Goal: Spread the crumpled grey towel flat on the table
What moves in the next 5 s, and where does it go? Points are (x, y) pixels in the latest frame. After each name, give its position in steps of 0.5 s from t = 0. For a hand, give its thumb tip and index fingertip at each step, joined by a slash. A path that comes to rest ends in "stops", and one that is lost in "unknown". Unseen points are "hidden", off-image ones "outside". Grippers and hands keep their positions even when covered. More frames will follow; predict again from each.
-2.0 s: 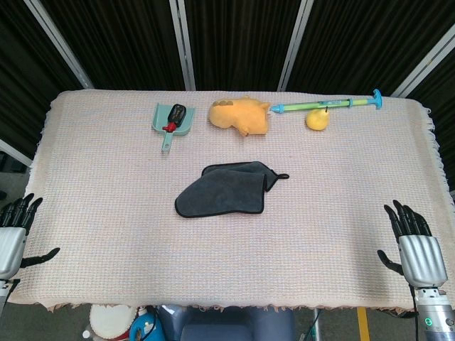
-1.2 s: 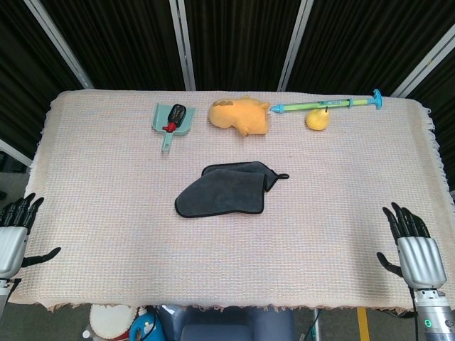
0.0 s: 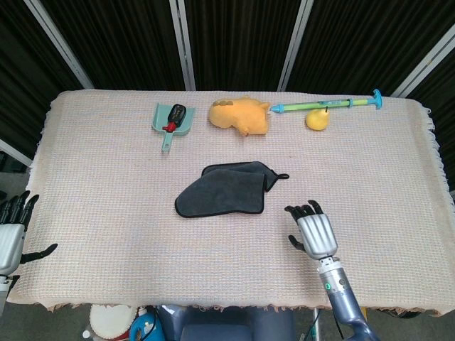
grey towel with red underside: (227, 190) (227, 190) (227, 190) (227, 190) (227, 189) (227, 189) (229, 187) (233, 188) (233, 187) (229, 184) (225, 180)
left robot hand: (57, 244)/(38, 195) (55, 243)/(36, 194) (55, 243)/(36, 194) (57, 242)/(38, 193) (59, 243)/(42, 194) (61, 244)/(45, 196) (73, 243)/(57, 195) (102, 234)/(88, 187) (132, 222)/(117, 176) (137, 219)/(122, 174) (149, 216)/(135, 172)
right robot hand: (289, 236)/(285, 209) (264, 228)/(265, 204) (258, 220)/(260, 199) (254, 218)/(257, 198) (252, 213)/(254, 199) (252, 208)/(254, 194) (256, 187)/(256, 173) (254, 168)/(254, 153) (239, 163)/(238, 148) (220, 151)/(217, 135) (210, 141)/(207, 124)

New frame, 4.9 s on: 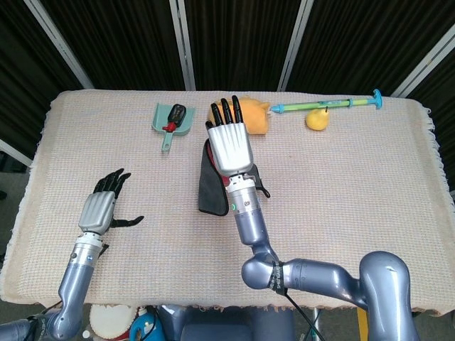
grey towel with red underside: (225, 180) (225, 179) (224, 179) (224, 180) (225, 178) (225, 175) (224, 172) (220, 169) (220, 170) stops
left robot hand: (143, 217)/(130, 173) (172, 212)/(157, 167) (184, 214)/(170, 169) (196, 216)/(183, 171) (205, 214)/(195, 170) (208, 207)/(197, 164) (199, 194)/(188, 154) (180, 180)/(166, 141) (185, 182)/(178, 151) (193, 185)/(189, 166) (196, 186)/(194, 173)
right robot hand: (210, 141)/(208, 124) (208, 141)/(205, 124) (208, 142)/(206, 125) (210, 142)/(208, 126) (211, 141)/(208, 124) (218, 139)/(215, 124) (224, 138)/(222, 122) (225, 138)/(224, 123) (223, 141)/(221, 126) stops

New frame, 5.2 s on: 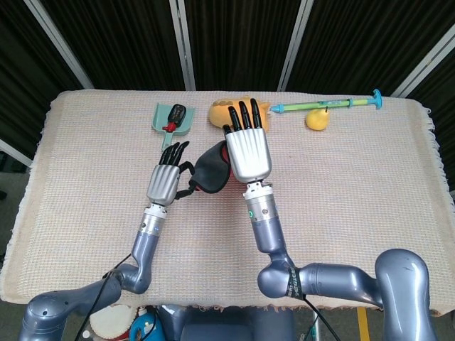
grey towel with red underside: (224, 170) (220, 170) (221, 169) (226, 165) (230, 152) (234, 146) (237, 142) (234, 173) (231, 193) (230, 202) (231, 207)
left robot hand: (195, 185)/(194, 173) (181, 181)/(181, 167) (174, 176)/(175, 161) (176, 170)/(176, 153) (186, 161)/(187, 142) (192, 157)/(193, 140) (197, 156)/(198, 139) (193, 192)/(193, 176) (189, 215)/(188, 199) (190, 230)/(189, 213) (193, 238)/(193, 223)
right robot hand: (227, 141)/(225, 127) (231, 145)/(229, 131) (246, 146)/(245, 131) (264, 140)/(265, 125) (268, 122)/(270, 106) (266, 116)/(269, 100) (267, 114)/(269, 97) (280, 152)/(281, 137) (283, 183)/(283, 170) (283, 202)/(283, 189) (284, 211)/(284, 198)

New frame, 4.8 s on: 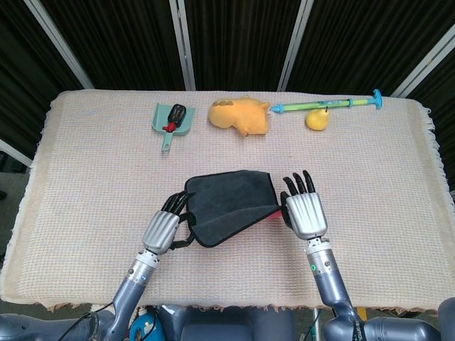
grey towel with red underside: (231, 205) (232, 210) (232, 215) (233, 220) (233, 224) (235, 228) (236, 233) stops
left robot hand: (193, 236)/(192, 220) (194, 242)/(195, 227) (192, 247)/(193, 234) (192, 253)/(192, 240) (194, 258)/(194, 248) (196, 264)/(196, 254) (200, 275)/(203, 257) (198, 286)/(206, 246) (185, 284)/(195, 237) (185, 296)/(207, 269) (190, 309)/(219, 292)
right robot hand: (283, 207)/(283, 195) (287, 216)/(287, 203) (287, 224)/(287, 212) (290, 231)/(289, 219) (293, 236)/(292, 224) (296, 242)/(295, 230) (300, 251)/(294, 229) (303, 247)/(295, 218) (305, 242)/(297, 212) stops

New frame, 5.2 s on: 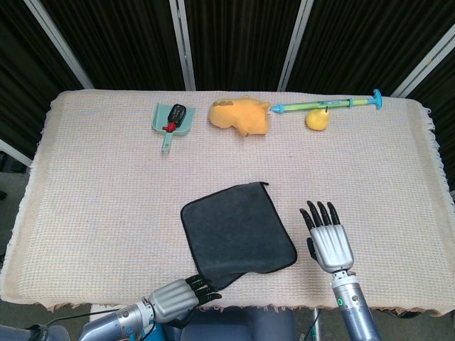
left robot hand: (193, 313)/(222, 296) (197, 318)/(225, 302) (201, 323)/(228, 306) (200, 326)/(226, 311) (199, 329)/(226, 313) (200, 318)/(228, 296) (191, 278)/(215, 258) (186, 259)/(207, 240) (182, 253)/(201, 234) (180, 247)/(199, 228) (180, 245)/(199, 227)

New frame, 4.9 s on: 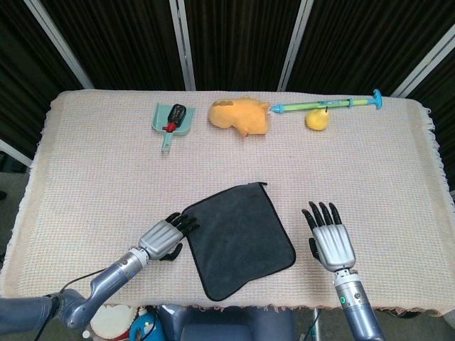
left robot hand: (181, 244)/(200, 226) (177, 248)/(196, 229) (173, 252)/(191, 234) (168, 255)/(187, 237) (168, 253)/(187, 233) (179, 237)/(200, 215) (197, 224)/(218, 204) (216, 220)/(235, 201) (226, 216)/(243, 197) (230, 213)/(247, 194) (229, 211)/(246, 193)
right robot hand: (310, 239)/(302, 210) (311, 237)/(303, 208) (310, 237)/(302, 207) (309, 237)/(301, 207) (308, 237)/(300, 208) (306, 234)/(299, 205) (310, 224)/(303, 195) (319, 215)/(313, 186) (324, 211)/(318, 183) stops

